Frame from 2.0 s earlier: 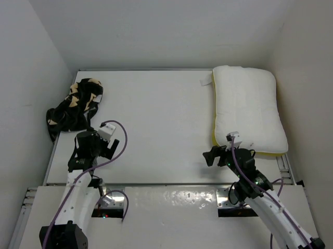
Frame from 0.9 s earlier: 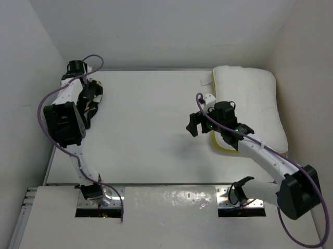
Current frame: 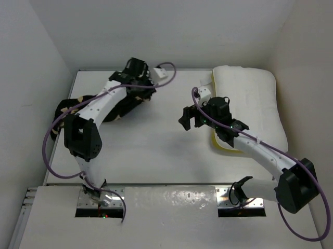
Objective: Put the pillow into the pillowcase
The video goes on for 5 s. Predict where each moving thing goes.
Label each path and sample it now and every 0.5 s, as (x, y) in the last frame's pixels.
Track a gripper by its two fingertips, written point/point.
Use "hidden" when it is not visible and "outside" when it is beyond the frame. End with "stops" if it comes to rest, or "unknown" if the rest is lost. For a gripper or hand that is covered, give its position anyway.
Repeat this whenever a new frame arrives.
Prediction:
white pillow with yellow edge: (248, 109) (248, 109) (248, 109) (248, 109) (248, 109) (248, 109) (248, 109) (248, 109) (248, 109) (248, 109) (237, 115)
black pillowcase with tan flowers: (102, 106) (111, 113) (115, 114) (115, 110) (114, 106) (120, 92) (124, 96) (137, 119) (139, 122) stops
robot's left gripper: (148, 93)/(148, 95) (147, 127)/(149, 131) (107, 119)/(120, 130) (72, 130)/(89, 138) (79, 124)/(80, 124) (56, 56)/(57, 57) (49, 38)/(51, 38) (95, 68)/(110, 75) (137, 77)/(139, 79) (149, 112)/(157, 120) (150, 115)/(151, 116)
robot's right gripper: (179, 120)/(194, 112) (191, 117)/(197, 115) (162, 120)/(174, 116) (150, 136)/(158, 132) (156, 123)/(157, 123) (168, 80)/(168, 80) (167, 86)/(167, 86) (177, 88)/(193, 87) (209, 102)/(222, 103) (217, 119)/(236, 117) (223, 123)/(223, 123)

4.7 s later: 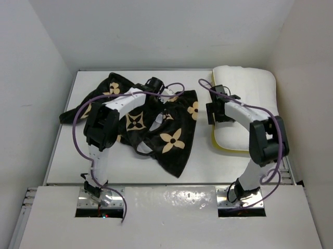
white pillow with yellow edge: (248, 109) (231, 117) (214, 125) (204, 133) (204, 134) (204, 135) (204, 146) (196, 151) (189, 151) stops
robot's left gripper: (151, 113)/(156, 118) (149, 115)/(150, 116) (143, 106)/(144, 107) (139, 105)/(140, 105) (140, 105)/(141, 105) (140, 104)/(140, 105) (140, 105)/(141, 105) (140, 104)/(140, 105) (140, 103)/(141, 104) (139, 101)/(143, 105) (141, 105)/(147, 110)
robot's right gripper: (215, 123)/(233, 121) (220, 125)/(221, 125) (209, 136)/(210, 135) (196, 145)/(206, 132) (163, 112)/(176, 101) (164, 113)/(166, 112) (165, 128)/(166, 127) (160, 145)/(162, 138) (172, 123)/(178, 117) (165, 103)/(176, 99) (164, 110)/(173, 107)

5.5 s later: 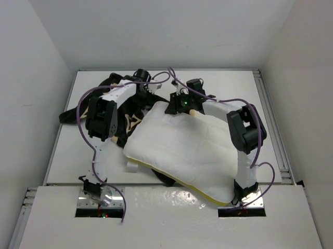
white pillow with yellow edge: (188, 152) (188, 153) (189, 152) (187, 152) (185, 155) (186, 151) (186, 150) (186, 150) (187, 149) (190, 145) (195, 141)
black pillowcase with tan flowers: (135, 124) (136, 123) (136, 123) (137, 123) (136, 123) (136, 122) (137, 121) (137, 121) (137, 119) (138, 118) (139, 117)
robot's left gripper: (144, 108)/(145, 109) (151, 92)/(151, 92) (153, 101)/(153, 101) (159, 105)/(160, 107) (158, 98)/(160, 100) (160, 106)/(161, 107) (137, 87)/(148, 98) (132, 114)/(133, 115) (133, 118)/(137, 121) (134, 113)/(139, 117) (134, 103)/(141, 108)
robot's right gripper: (165, 112)/(168, 111) (159, 115)/(160, 114) (168, 107)/(169, 106) (167, 108)/(168, 107) (159, 112)/(160, 112) (168, 103)/(170, 103) (180, 96)/(191, 94) (167, 140)/(177, 125) (153, 163)/(157, 144) (159, 143)/(159, 143) (170, 128)/(170, 128)

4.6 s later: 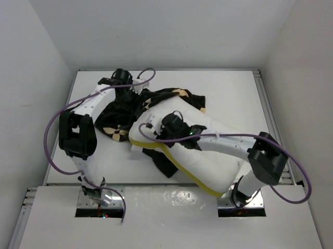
white pillow with yellow edge: (191, 144) (195, 140) (199, 137) (201, 135) (201, 136) (201, 136) (199, 136) (198, 136) (196, 135) stops
black pillowcase with tan flowers: (138, 117) (139, 116) (140, 116) (140, 115) (140, 115) (140, 115) (140, 113) (139, 111) stops
robot's left gripper: (133, 110)/(140, 115) (136, 105)/(142, 109) (140, 116)/(148, 122) (135, 118)/(143, 124) (131, 124)/(140, 129) (136, 130)/(137, 130) (127, 121)/(128, 122) (125, 117)/(125, 118) stops
robot's right gripper: (162, 139)/(162, 139) (172, 126)/(172, 126) (173, 126)/(174, 126) (172, 129)/(172, 129) (171, 129)/(171, 129) (171, 130)/(172, 130) (171, 129)/(171, 129) (169, 129)/(169, 129) (168, 128)/(168, 128) (166, 127)/(166, 127) (164, 126)/(165, 126)

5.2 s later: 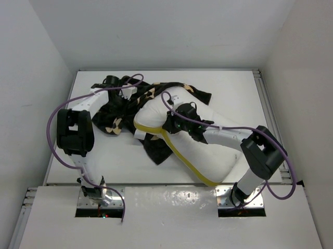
white pillow with yellow edge: (194, 134) (191, 131) (192, 127) (193, 128) (194, 128) (195, 126) (198, 124) (200, 124) (200, 125) stops
robot's left gripper: (124, 118)/(125, 118) (120, 116)/(121, 116) (111, 106)/(118, 110) (138, 111)/(139, 112) (136, 105)/(142, 106) (139, 114)/(140, 114) (137, 116)/(146, 119) (141, 120)/(142, 121) (139, 109)/(139, 109) (134, 134)/(134, 136) (136, 112)/(142, 120)
robot's right gripper: (164, 126)/(164, 126) (163, 123)/(163, 123) (165, 117)/(165, 117) (165, 119)/(165, 119) (167, 117)/(167, 117) (167, 115)/(167, 115) (168, 116)/(168, 116) (171, 114)/(171, 114) (173, 118)/(173, 118) (174, 120)/(174, 120) (172, 122)/(172, 122)

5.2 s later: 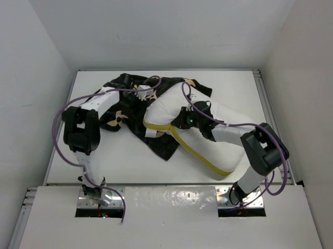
white pillow with yellow edge: (199, 128) (199, 128) (198, 127) (198, 127) (200, 130) (200, 130) (196, 134) (186, 142) (189, 142) (189, 145) (186, 149)
black pillowcase with tan flowers: (141, 107) (141, 107) (143, 106) (144, 107) (143, 110) (140, 110) (138, 110) (135, 110) (142, 109) (142, 113) (137, 121)
robot's left gripper: (137, 113)/(143, 120) (142, 113)/(142, 114) (151, 117)/(151, 118) (158, 121)/(158, 122) (157, 111)/(159, 117) (167, 90)/(177, 99) (173, 95)/(174, 96) (182, 93)/(183, 94) (186, 105)/(186, 106) (173, 104)/(175, 107) (157, 103)/(164, 113)
robot's right gripper: (172, 123)/(172, 123) (171, 123)/(172, 123) (172, 115)/(173, 115) (169, 115)/(169, 116) (182, 105)/(184, 105) (194, 89)/(209, 89) (191, 103)/(194, 103) (181, 109)/(181, 108) (190, 100)/(191, 101) (187, 107)/(188, 107) (177, 111)/(187, 111)

